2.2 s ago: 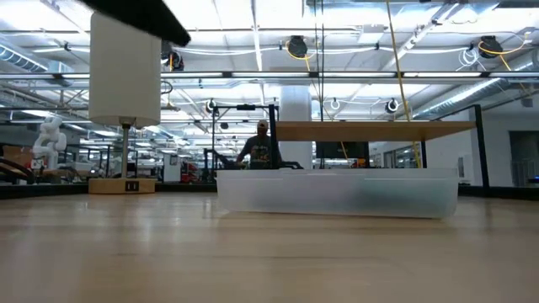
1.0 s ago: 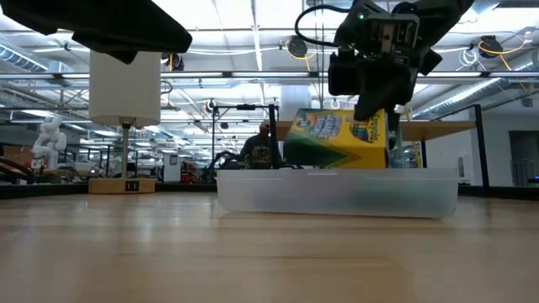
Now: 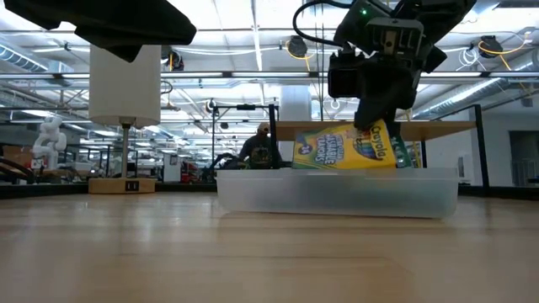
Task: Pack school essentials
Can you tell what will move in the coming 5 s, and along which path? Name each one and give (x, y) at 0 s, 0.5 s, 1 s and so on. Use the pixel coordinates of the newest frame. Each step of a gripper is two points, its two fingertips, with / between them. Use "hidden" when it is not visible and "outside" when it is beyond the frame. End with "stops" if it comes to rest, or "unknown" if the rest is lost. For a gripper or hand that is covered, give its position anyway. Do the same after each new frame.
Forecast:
yellow and green Crayola marker box: (344, 152) (343, 157) (342, 164) (342, 171) stops
robot's left gripper: (191, 31)/(187, 25) (190, 33)/(186, 28) (190, 34)/(186, 29) (191, 36)/(187, 31) outside outside outside (235, 18)/(235, 15) (231, 48)/(230, 46) (224, 72)/(225, 70) (182, 82)/(181, 80)
robot's right gripper: (355, 127)/(355, 148) (352, 129)/(351, 155) (353, 130)/(354, 153) (355, 141)/(356, 153) (349, 96)/(348, 100) (349, 31)/(349, 32) (348, 9)/(348, 10) (362, 26)/(361, 26) (378, 51)/(378, 52) (391, 68)/(390, 68) (400, 74)/(400, 74)

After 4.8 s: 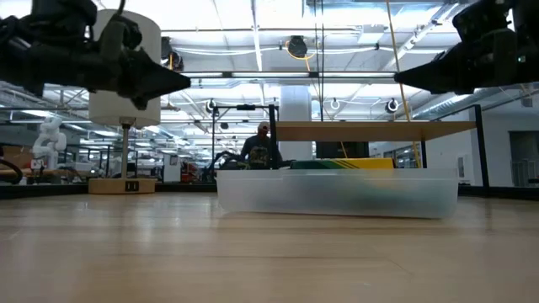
robot's left gripper: (194, 80)/(193, 78) (174, 86)/(174, 85) (164, 83)/(163, 81) (162, 79)/(161, 77) (161, 83)/(160, 81) (161, 84)/(160, 82) (153, 80)/(152, 78) (144, 90)/(143, 88) (136, 90)/(134, 88) (133, 87)/(132, 85) (131, 79)/(129, 78)
robot's right gripper: (396, 73)/(396, 73) (403, 69)/(403, 69) (406, 62)/(405, 63) (414, 67)/(414, 67) (421, 77)/(420, 77) (421, 70)/(420, 70) (421, 73)/(420, 73) (421, 77)/(420, 77) stops

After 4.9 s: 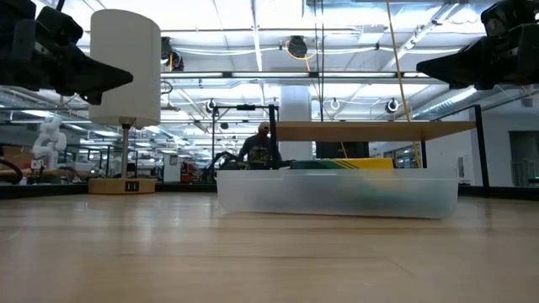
robot's right gripper: (421, 77)/(420, 77) (421, 77)/(420, 77) (421, 77)/(420, 77) (421, 76)/(420, 77) (432, 71)/(431, 72) (447, 62)/(446, 62) (437, 75)/(437, 75) (425, 82)/(425, 82) (419, 87)/(419, 87) stops

